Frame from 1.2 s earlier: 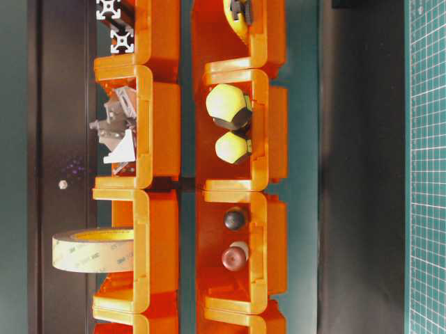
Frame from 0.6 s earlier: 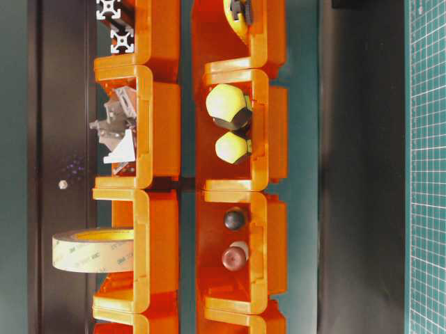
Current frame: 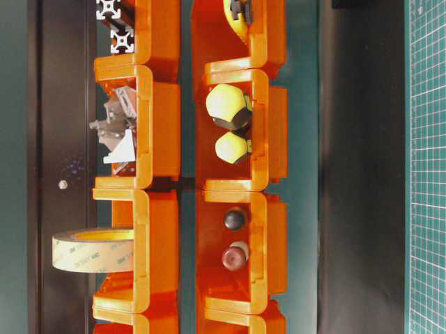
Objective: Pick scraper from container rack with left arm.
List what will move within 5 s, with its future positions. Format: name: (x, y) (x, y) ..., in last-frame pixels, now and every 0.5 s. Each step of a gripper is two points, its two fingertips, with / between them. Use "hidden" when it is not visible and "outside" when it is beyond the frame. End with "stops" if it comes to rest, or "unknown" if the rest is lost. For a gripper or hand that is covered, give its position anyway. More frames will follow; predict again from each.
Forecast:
metal scraper with wooden handle: hidden hidden hidden hidden hidden hidden (224, 330) (191, 308) (133, 269) (262, 219) (353, 189)

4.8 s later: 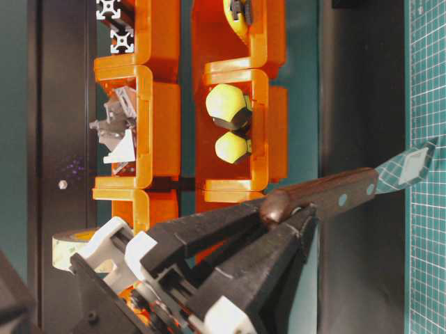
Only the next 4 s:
metal scraper with wooden handle: (346, 187) (365, 193) (402, 222) (432, 185) (438, 189) stops
black two-finger gripper: (282, 200)/(313, 210) (307, 204)/(339, 219) (321, 229)/(416, 270) (328, 314)/(424, 325) outside outside outside outside outside

